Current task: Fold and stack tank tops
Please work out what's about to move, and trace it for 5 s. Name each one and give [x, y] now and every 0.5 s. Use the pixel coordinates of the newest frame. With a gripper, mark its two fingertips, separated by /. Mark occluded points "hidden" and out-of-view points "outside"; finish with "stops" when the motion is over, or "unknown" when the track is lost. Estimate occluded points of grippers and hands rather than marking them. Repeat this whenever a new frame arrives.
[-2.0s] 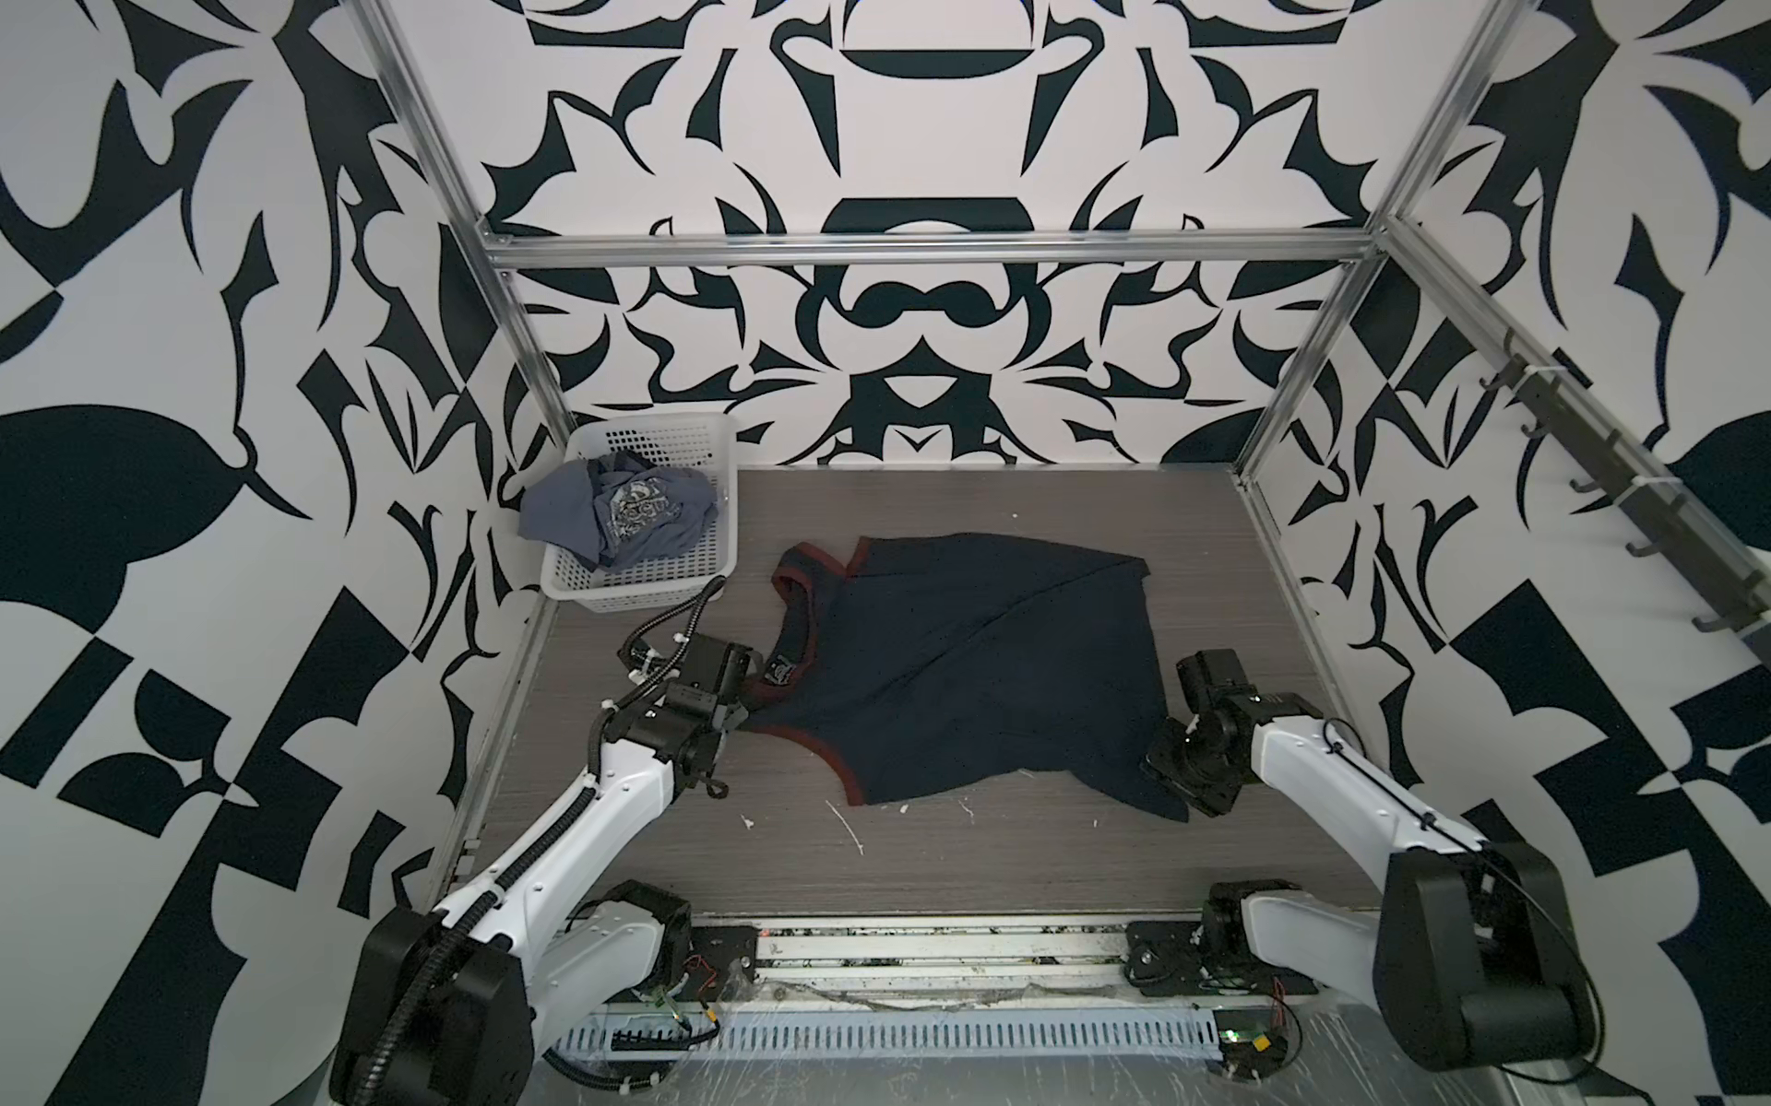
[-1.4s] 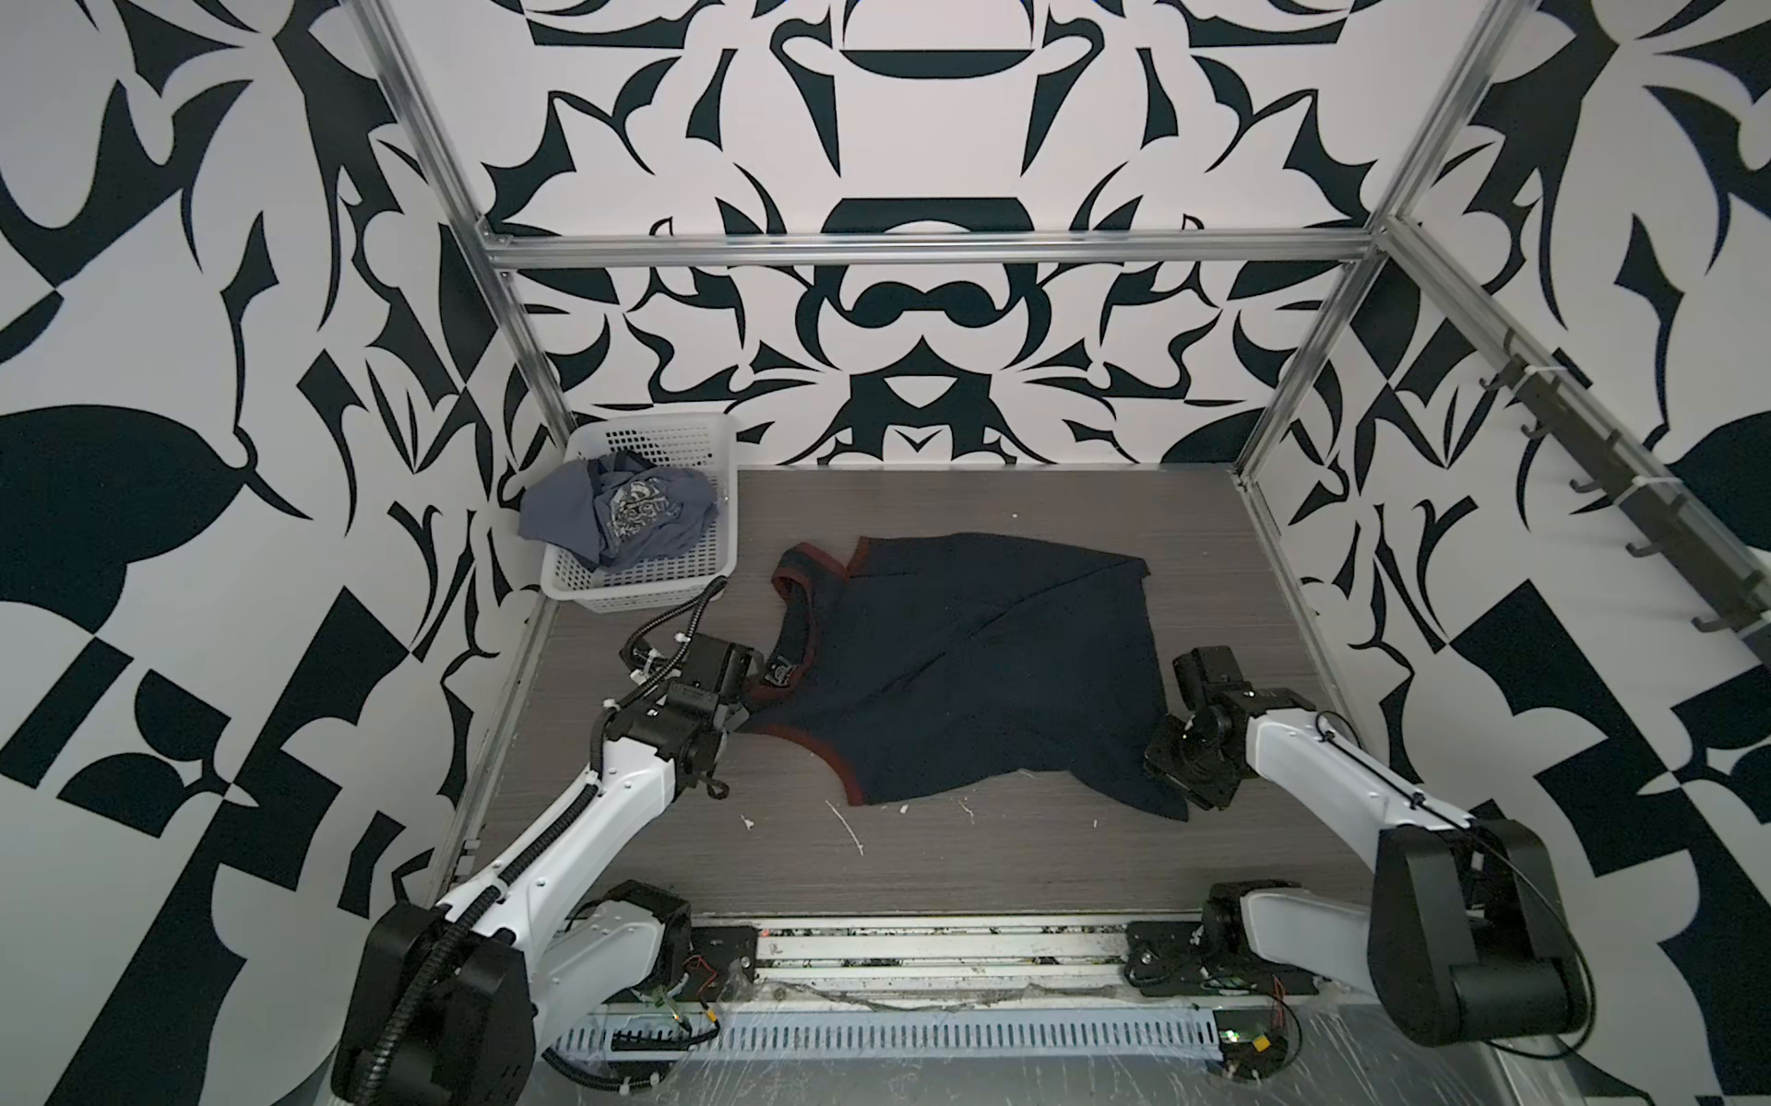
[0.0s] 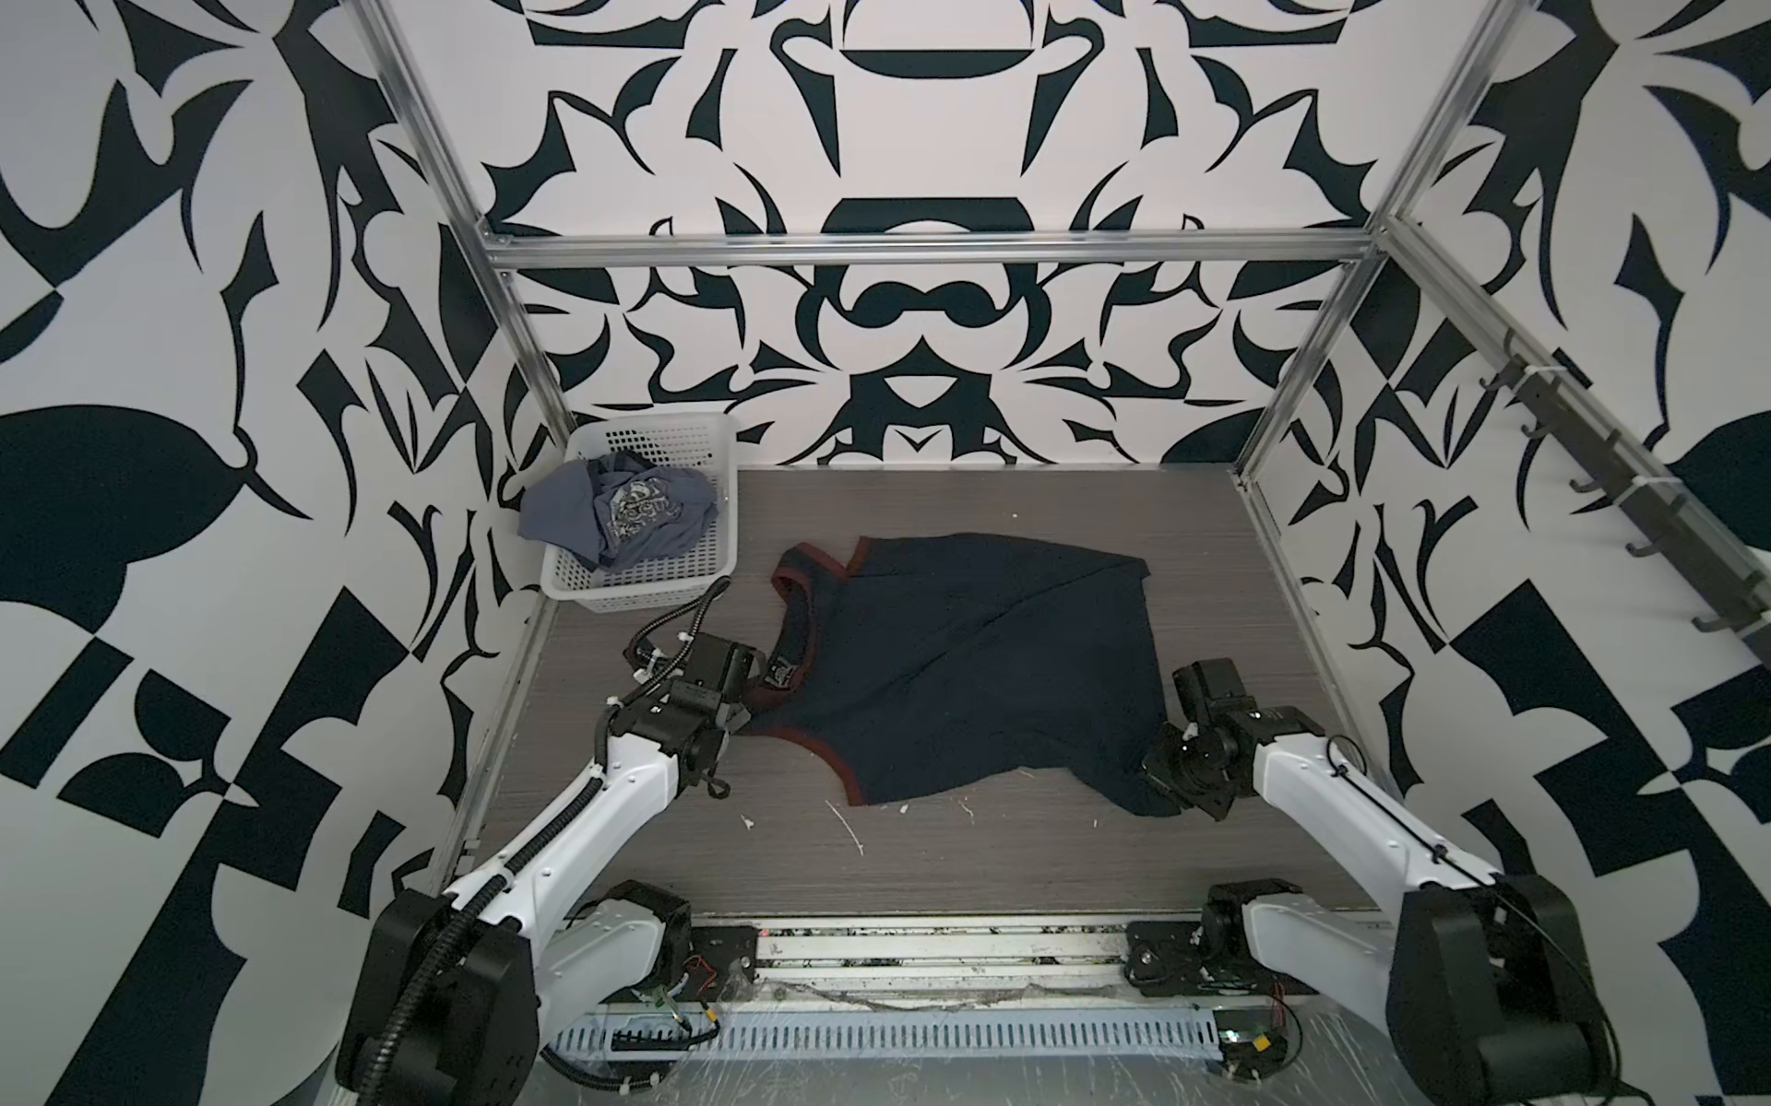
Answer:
navy tank top with red trim: [969, 664] [966, 661] [933, 682] [916, 688] [916, 688] [916, 688] [916, 688] [916, 688] [915, 685] [918, 661] [954, 626]
left gripper: [747, 711]/[747, 719] [742, 700]/[742, 708] [702, 660]/[702, 669] [708, 655]/[706, 672] [711, 666]/[706, 686] [714, 669]/[708, 688] [714, 670]/[709, 688] [714, 672]/[711, 685] [713, 672]/[710, 680] [692, 640]/[690, 648] [647, 535]/[647, 546]
right gripper: [1146, 766]/[1151, 774] [1170, 713]/[1173, 722] [1228, 656]/[1240, 673] [1126, 755]/[1143, 777] [1101, 794]/[1118, 818] [1096, 799]/[1112, 824] [1087, 798]/[1101, 818] [1081, 797]/[1089, 810] [1087, 785]/[1092, 794] [1156, 688]/[1158, 697] [1293, 544]/[1293, 555]

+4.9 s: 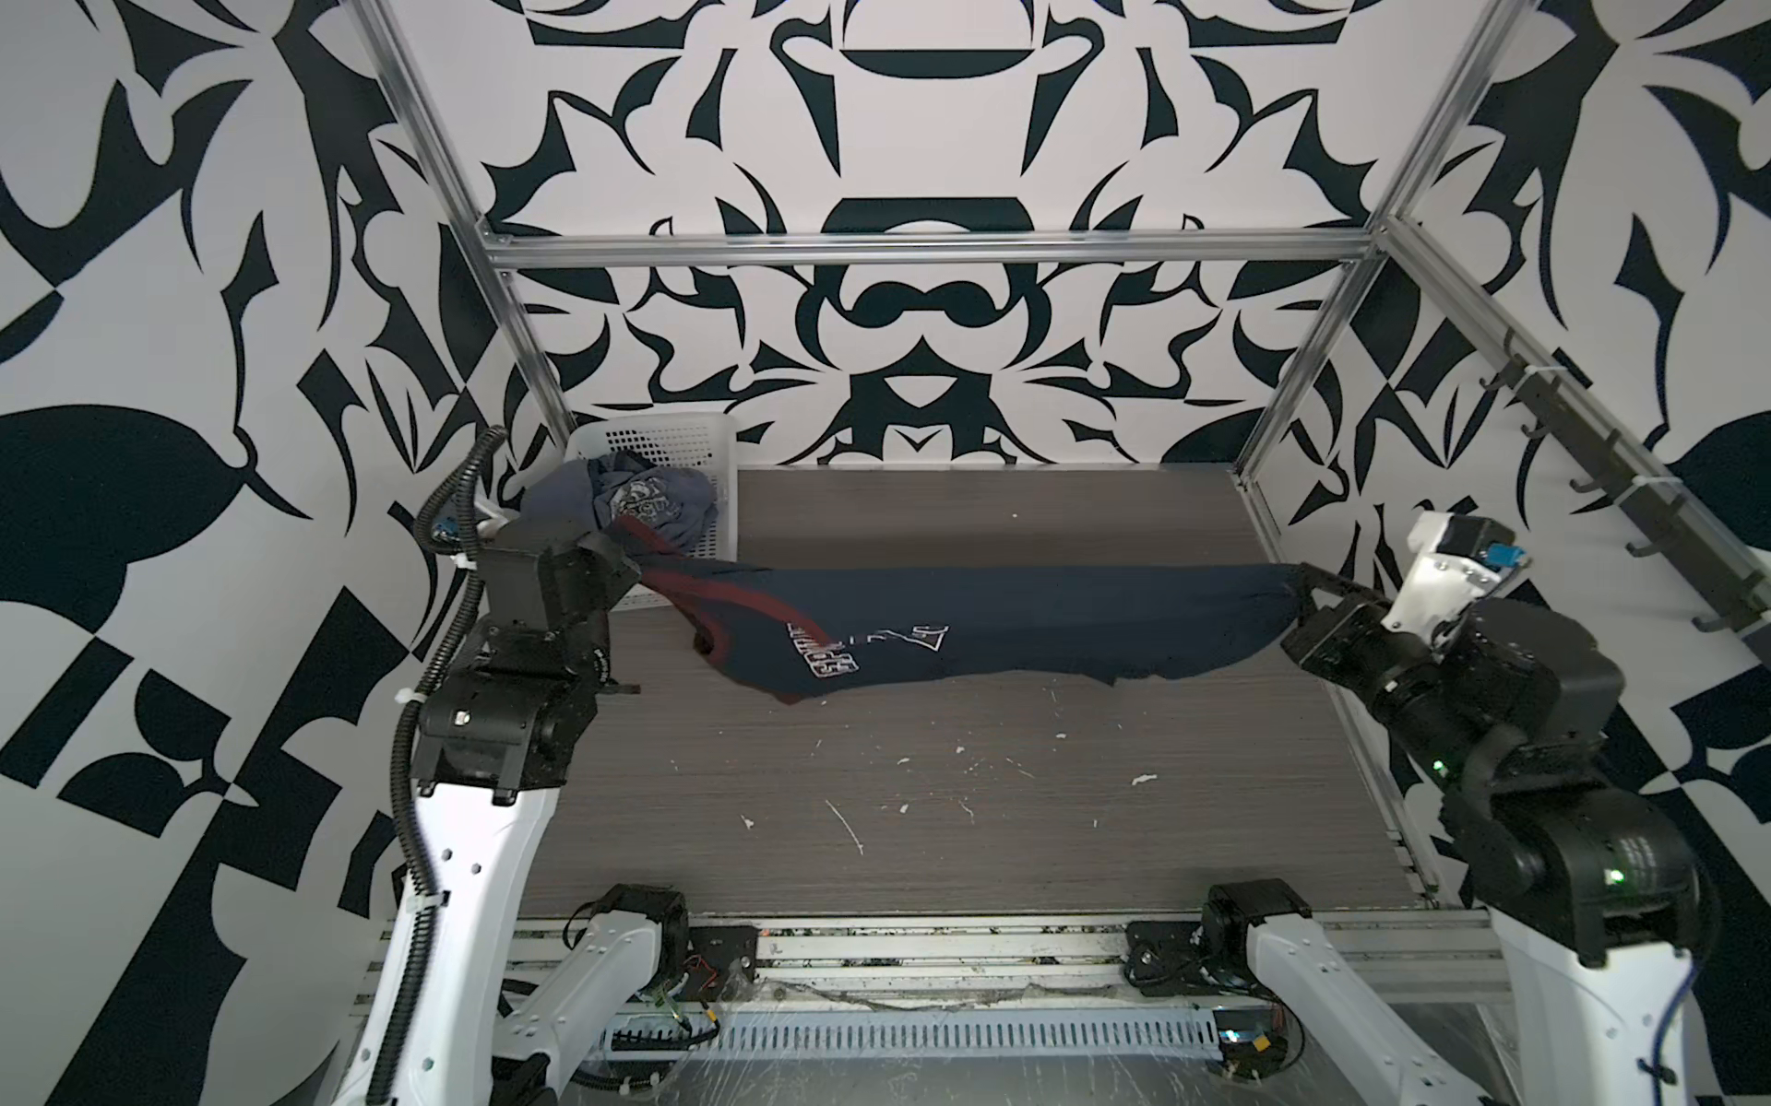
navy tank top with red trim: [944, 619] [990, 616] [1062, 467] [988, 580] [989, 614] [991, 645] [995, 650] [998, 651] [1002, 648] [1005, 647] [1005, 663]
left gripper: [631, 561]/[631, 572] [690, 457]/[690, 468] [734, 373]/[734, 384] [757, 593]/[757, 602] [752, 646]/[750, 654] [764, 695]/[760, 705] [888, 725]/[878, 743] [961, 723]/[947, 746] [970, 699]/[956, 720] [973, 688]/[959, 708] [943, 742]/[929, 757]
right gripper: [1295, 575]/[1295, 586] [1299, 457]/[1299, 468] [1346, 387]/[1346, 398] [1248, 629]/[1248, 637] [1250, 682]/[1251, 690] [1247, 725]/[1251, 735] [1219, 712]/[1230, 730] [1207, 701]/[1220, 724] [1205, 700]/[1219, 722] [1204, 700]/[1218, 722] [1186, 702]/[1201, 725]

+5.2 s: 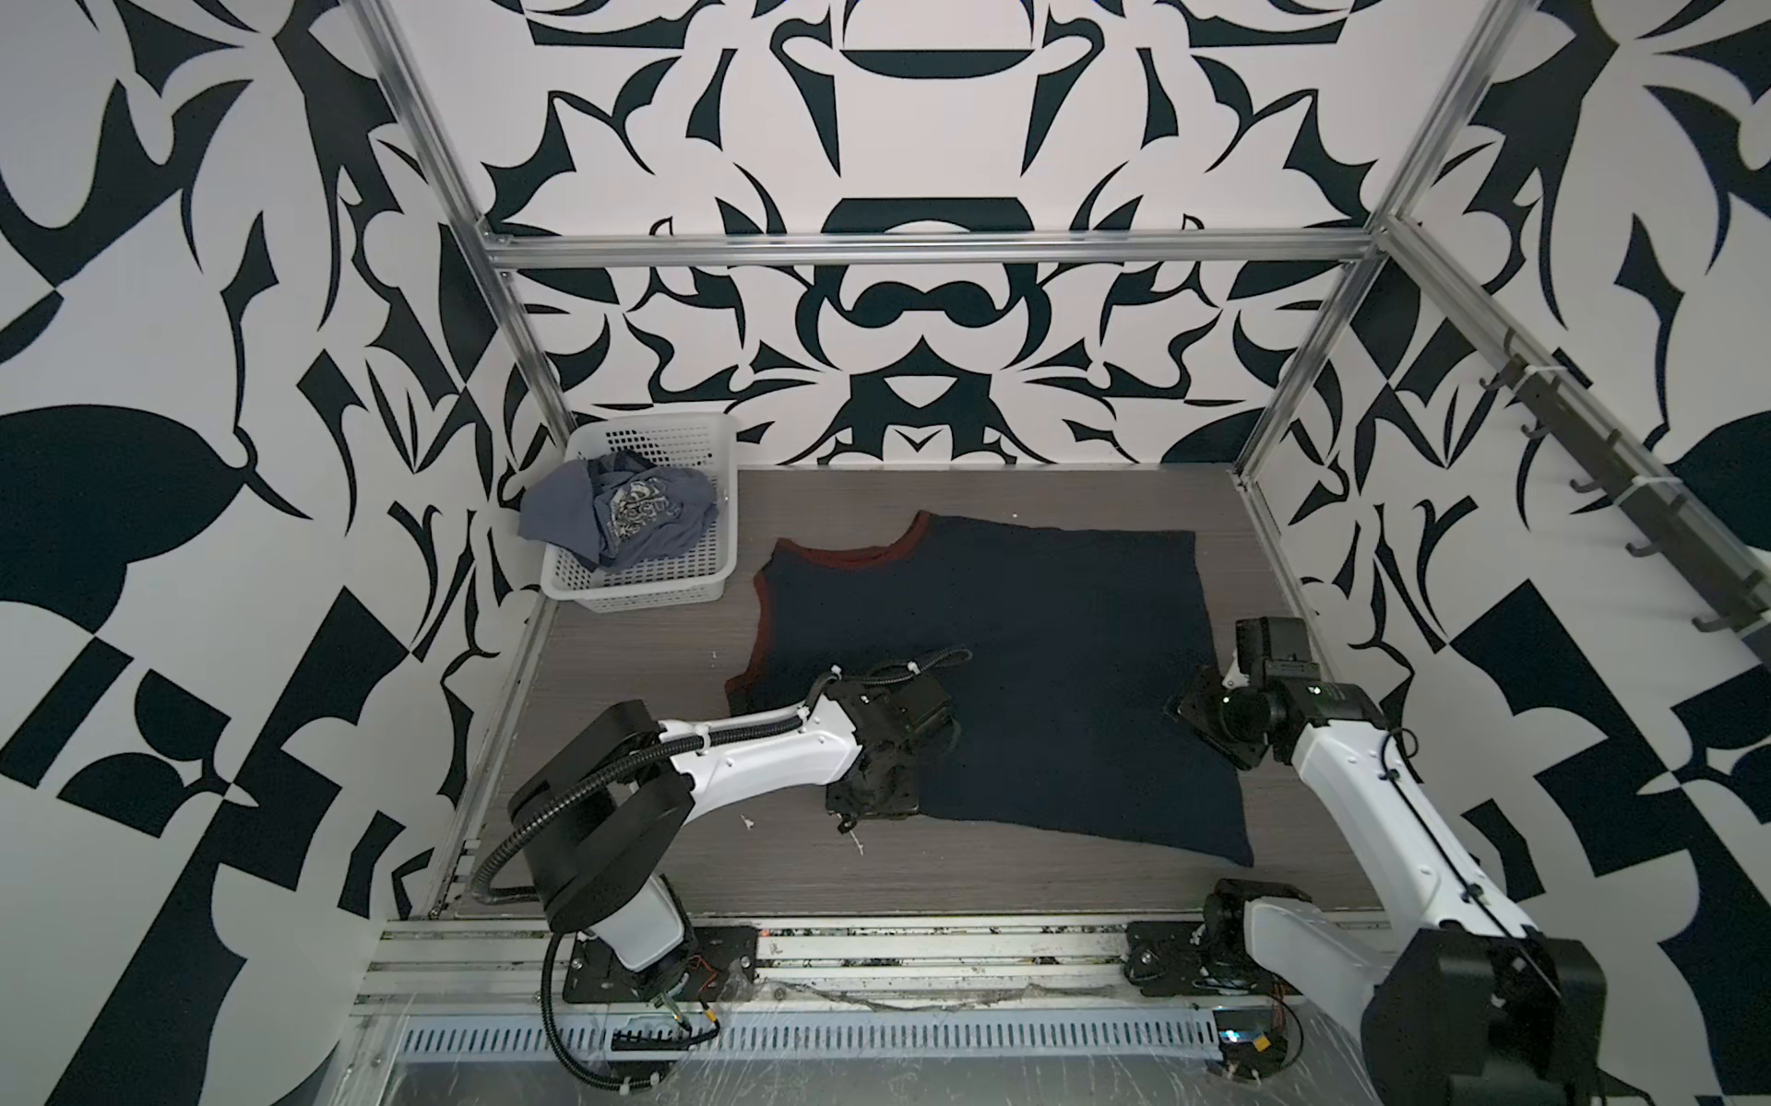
navy tank top with red trim: [1005, 677] [1005, 677] [1009, 680] [1038, 697] stops
left gripper: [916, 788]/[902, 799] [919, 688]/[899, 700] [937, 702]/[916, 711] [968, 695]/[947, 705] [929, 522]/[911, 539] [948, 531]/[929, 547] stops
right gripper: [1170, 705]/[1187, 727] [1137, 694]/[1154, 716] [1126, 680]/[1145, 705] [1172, 654]/[1190, 679] [1163, 555]/[1179, 577] [1156, 528]/[1173, 550] [1166, 516]/[1185, 538] [1169, 513]/[1188, 534] [1177, 521]/[1189, 536] [1182, 523]/[1190, 531] [1201, 518]/[1209, 527]

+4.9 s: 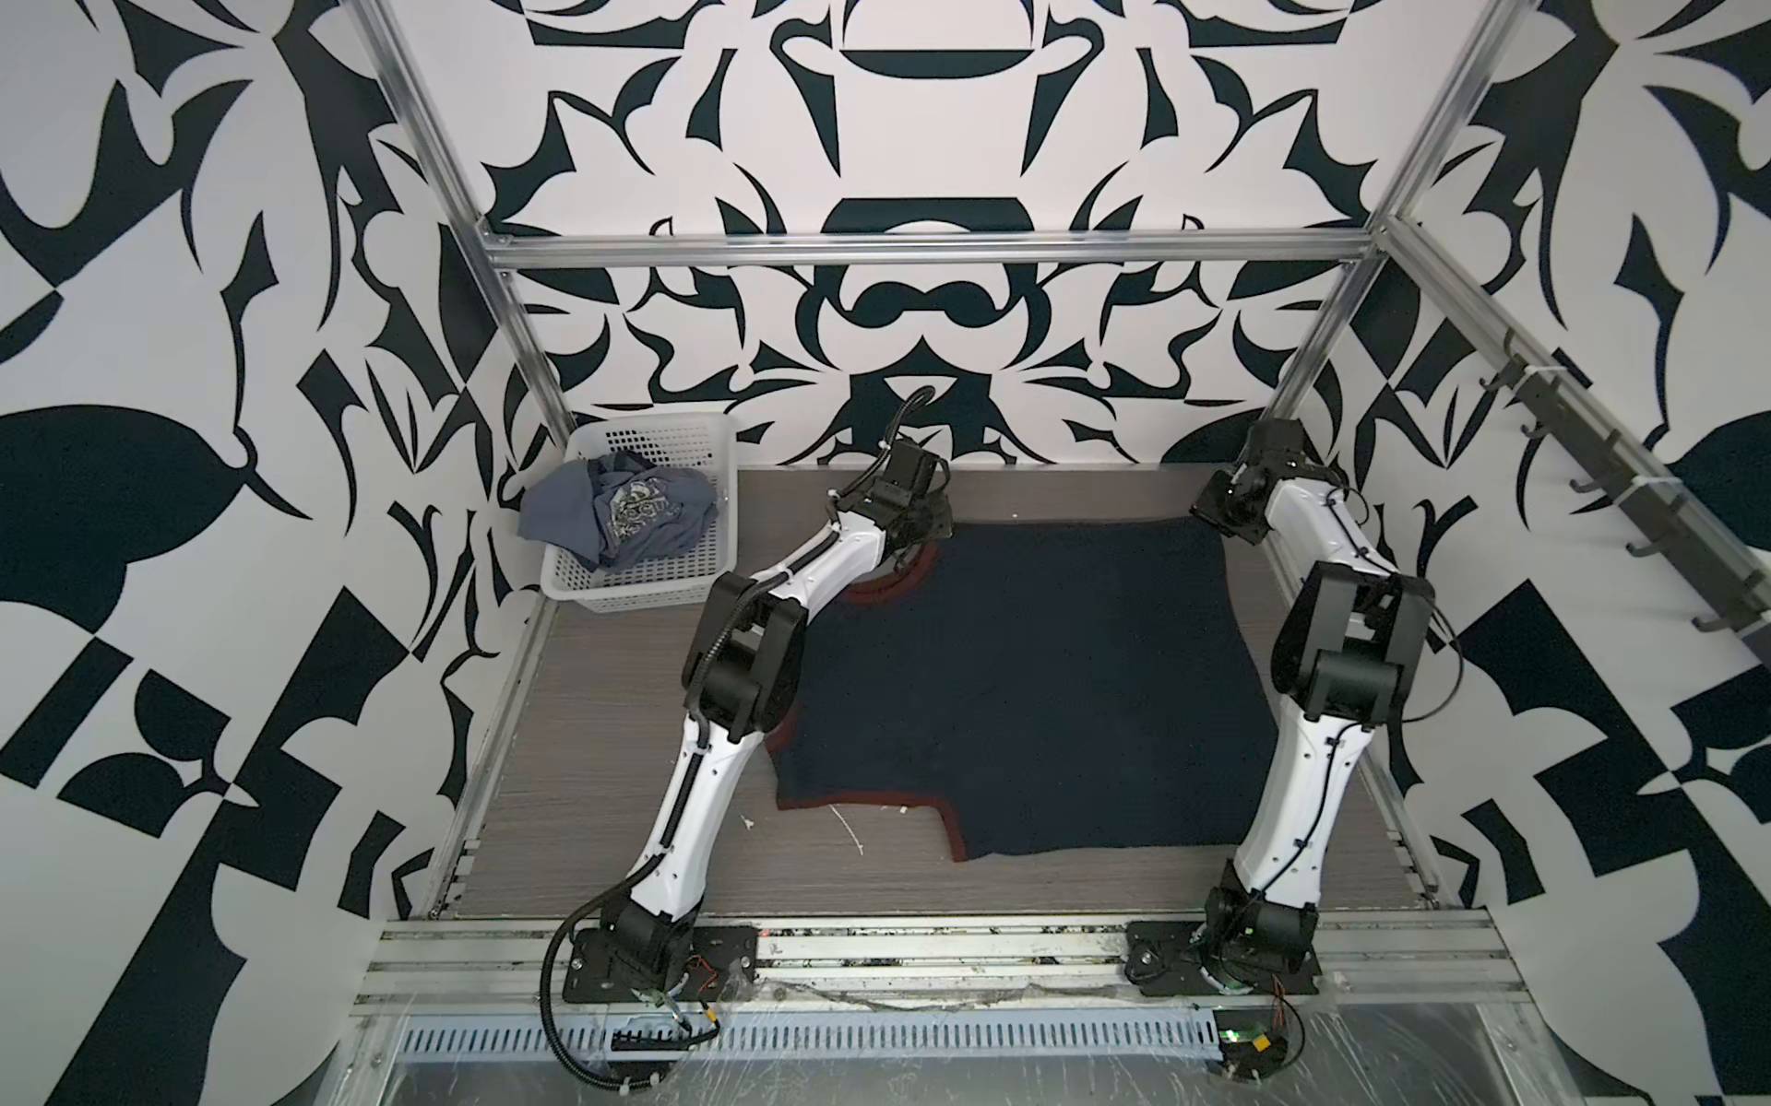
left gripper: [944, 528]/[935, 536] [959, 581]/[951, 588] [964, 639]/[955, 644] [960, 655]/[949, 661] [979, 636]/[957, 644] [975, 649]/[953, 657] [971, 661]/[949, 670] [941, 646]/[919, 654] [872, 587]/[850, 596] [842, 569]/[821, 577] [838, 580]/[822, 585]
right gripper: [1195, 512]/[1204, 520] [1215, 550]/[1222, 559] [1228, 589]/[1234, 598] [1237, 614]/[1247, 628] [1240, 617]/[1254, 640] [1238, 621]/[1254, 643] [1237, 625]/[1254, 647] [1217, 622]/[1234, 644] [1166, 608]/[1185, 630] [1141, 603]/[1160, 625] [1145, 603]/[1164, 625]

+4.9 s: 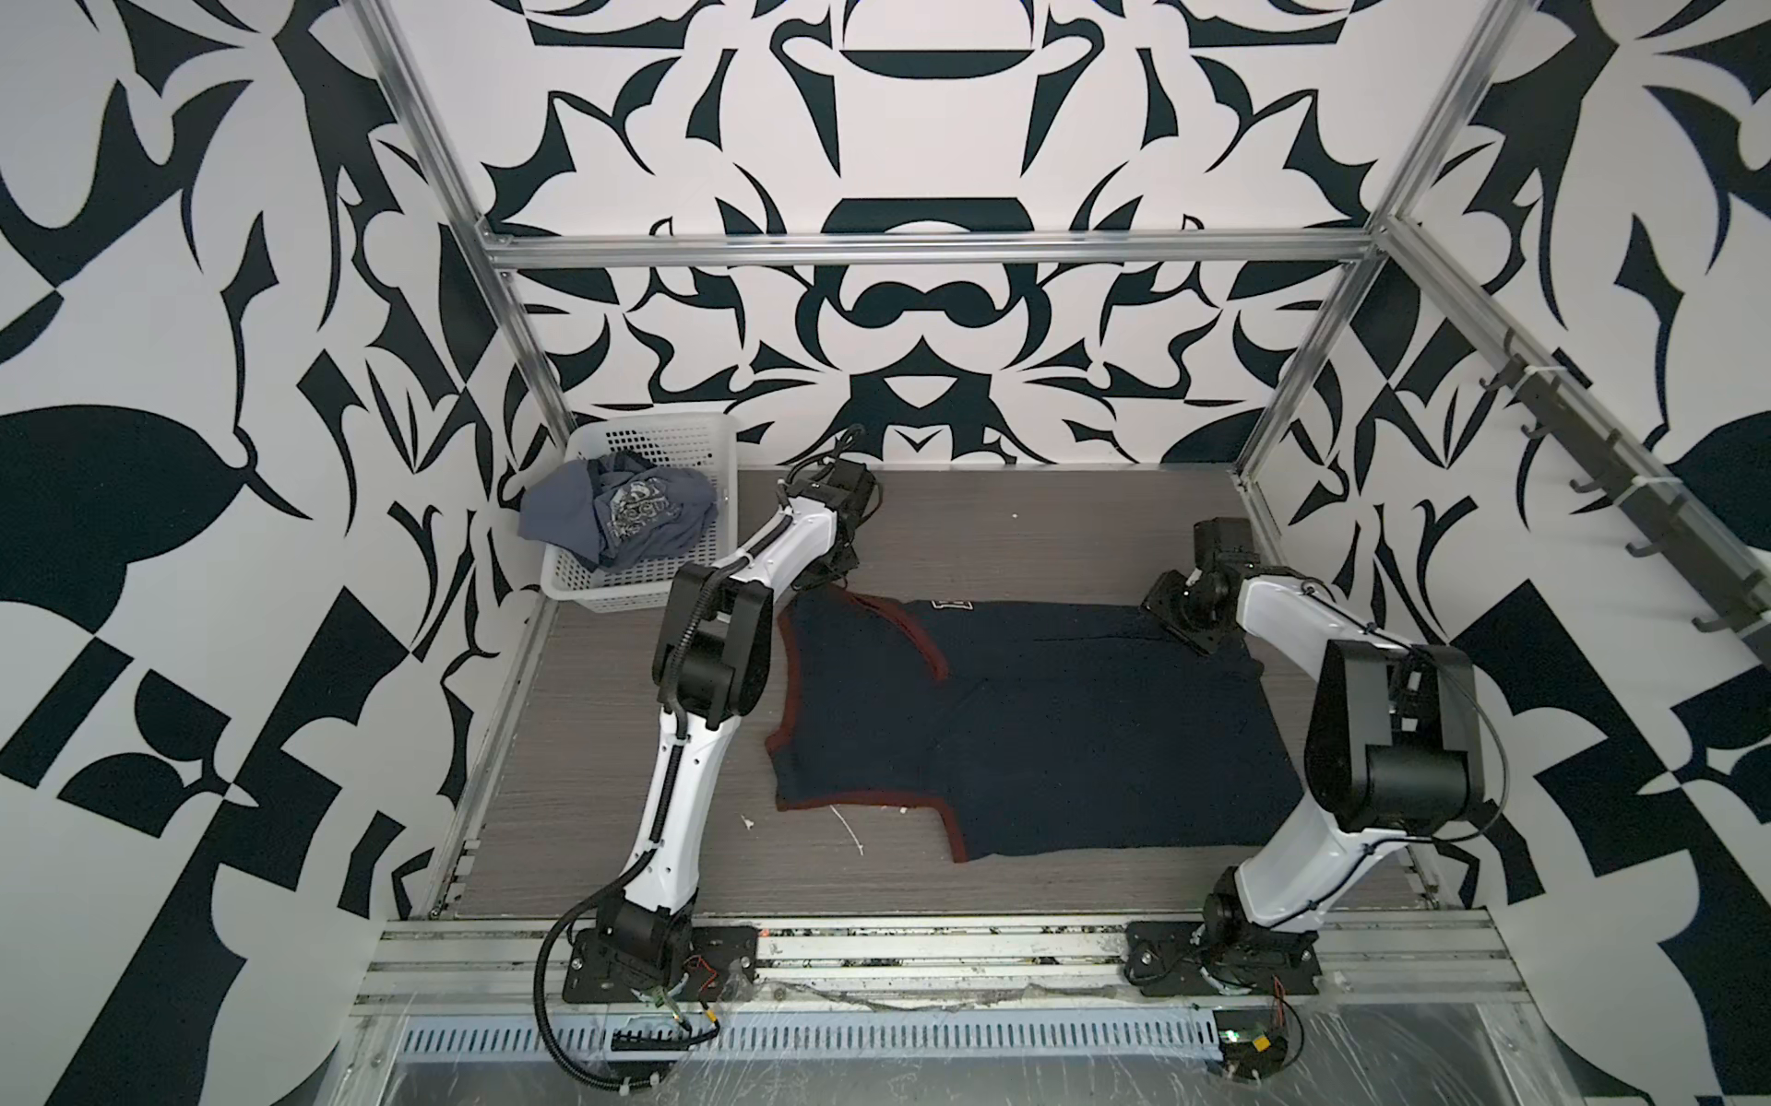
navy tank top with red trim: [1035, 719] [1035, 719] [1036, 720] [1037, 721] [1038, 722] [1038, 722] [1038, 723] [1038, 727] [1036, 714] [1032, 680] [1030, 677]
left gripper: [836, 575]/[819, 581] [846, 599]/[835, 603] [845, 618]/[836, 621] [826, 629]/[816, 632] [824, 625]/[811, 629] [833, 611]/[816, 617] [824, 621]/[808, 627] [818, 633]/[801, 639] [818, 625]/[802, 630] [828, 589]/[811, 595] [878, 589]/[858, 600]

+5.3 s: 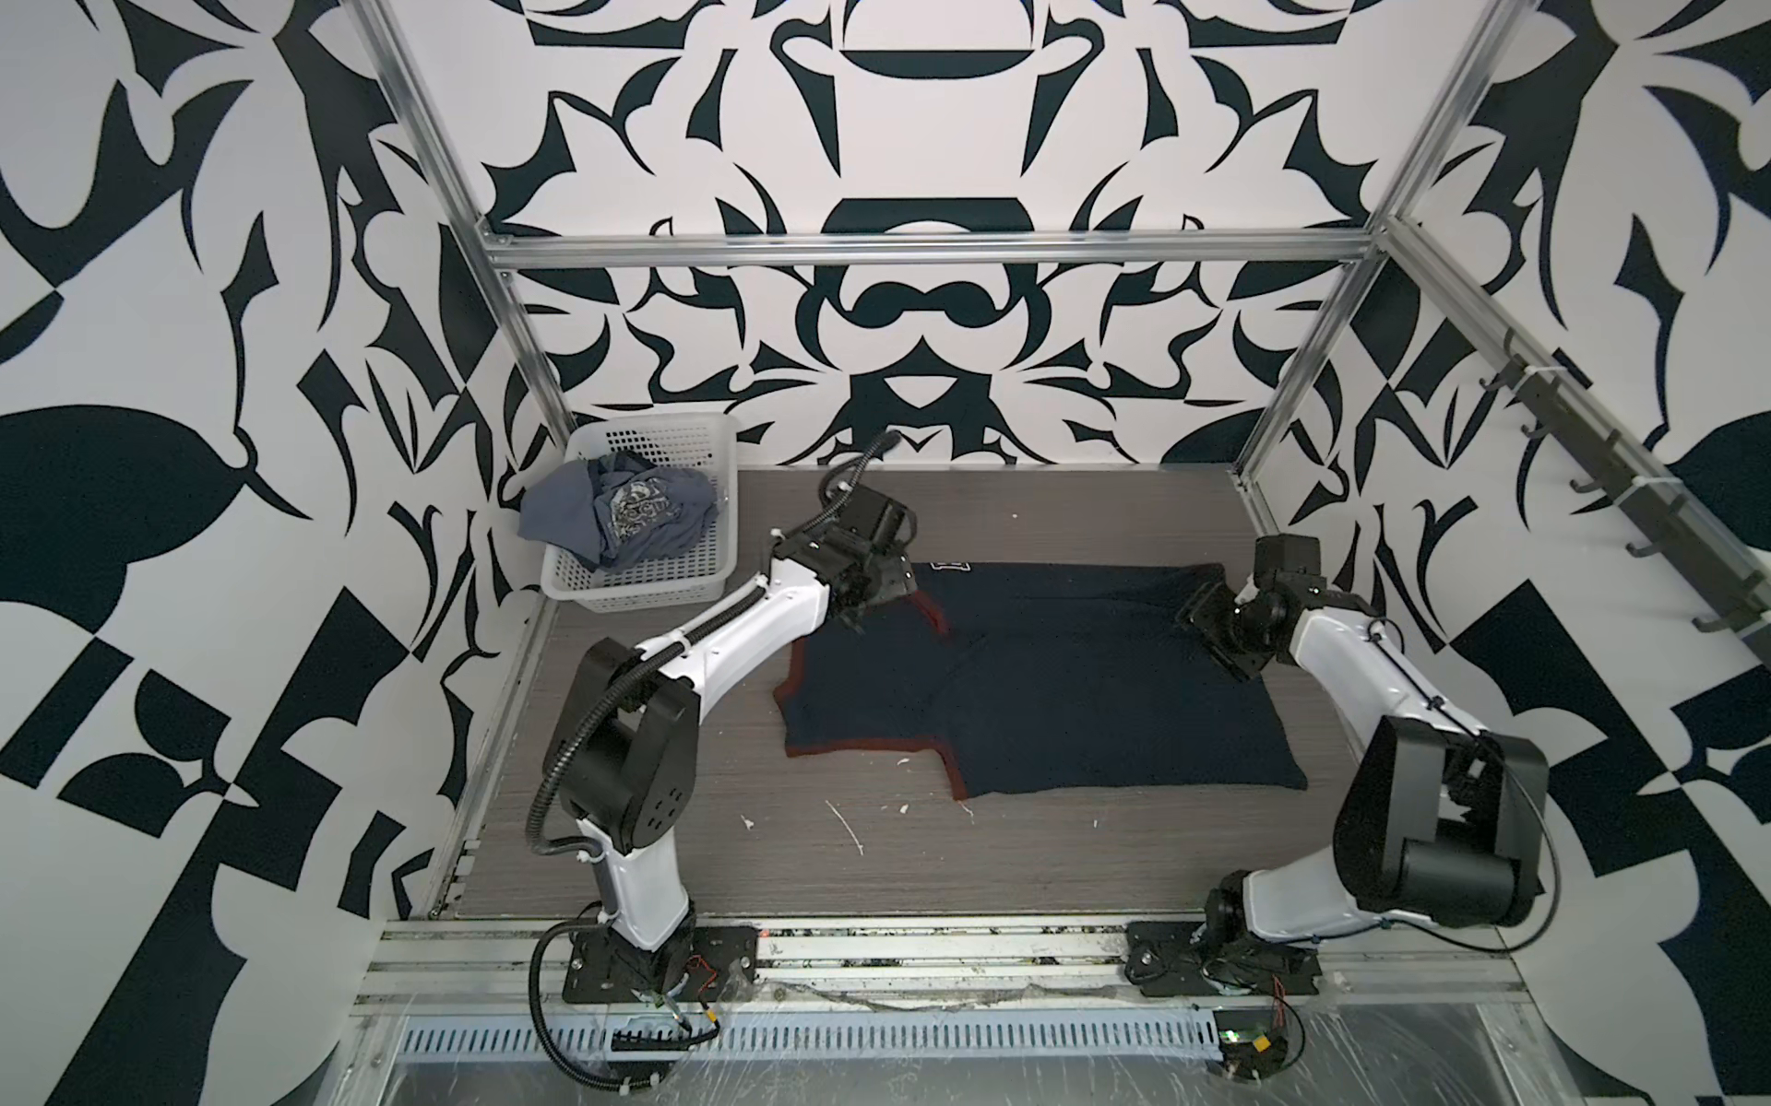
navy tank top with red trim: [1029, 675] [1023, 656] [1017, 636] [1013, 625] [1013, 625] [1013, 625] [1012, 625] [1010, 627] [1008, 619] [1001, 601] [996, 597]
left gripper: [908, 589]/[885, 603] [924, 608]/[900, 621] [940, 627]/[915, 639] [956, 663]/[931, 675] [974, 724]/[949, 738] [969, 726]/[948, 738] [960, 728]/[946, 737] [955, 726]/[946, 731] [951, 678]/[943, 684] [941, 602]/[933, 608] [933, 581]/[924, 586]
right gripper: [1182, 614]/[1198, 639] [1199, 626]/[1215, 650] [1216, 637]/[1232, 662] [1232, 662]/[1249, 688] [1248, 708]/[1265, 735] [1236, 705]/[1250, 728] [1234, 695]/[1243, 712] [1234, 693]/[1240, 703] [1231, 668]/[1236, 676] [1213, 608]/[1219, 617] [1193, 583]/[1201, 592]

